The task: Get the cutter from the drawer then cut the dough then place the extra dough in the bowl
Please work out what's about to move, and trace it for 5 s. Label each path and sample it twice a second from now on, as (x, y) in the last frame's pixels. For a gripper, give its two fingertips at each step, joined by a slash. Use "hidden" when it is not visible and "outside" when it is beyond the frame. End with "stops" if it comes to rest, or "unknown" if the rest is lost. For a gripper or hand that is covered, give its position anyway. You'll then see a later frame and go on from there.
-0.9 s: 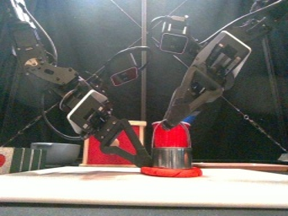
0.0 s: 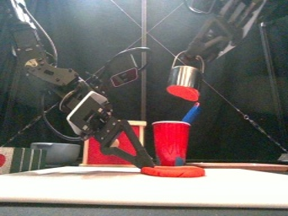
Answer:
metal cutter with handle: (185, 76) (228, 130) (231, 147) (217, 130) (214, 146) (211, 151) stops
red dough ring: (173, 171) (168, 163) (158, 161) (156, 167) (156, 169) (156, 169) (156, 169) (155, 169) (155, 167) (156, 153) (124, 144)
red dough disc: (183, 92) (219, 155) (224, 169) (213, 169) stops
left gripper: (150, 169)/(153, 167) (150, 145)/(153, 143) (144, 139)/(148, 136) (142, 155)/(145, 152) (138, 162)/(141, 160) (138, 162)/(141, 160) (142, 164)/(145, 162) (146, 166)/(150, 164) (149, 162)/(153, 160) (149, 137)/(153, 134) (121, 127)/(124, 124)
right gripper: (183, 58)/(188, 61) (220, 108)/(224, 112) (216, 124)/(221, 127) (208, 110)/(212, 112) (203, 124)/(208, 127) (199, 129)/(204, 131) (199, 126)/(203, 129) (198, 124)/(203, 127) (198, 122)/(202, 125) (198, 122)/(202, 125) (191, 109)/(195, 112)

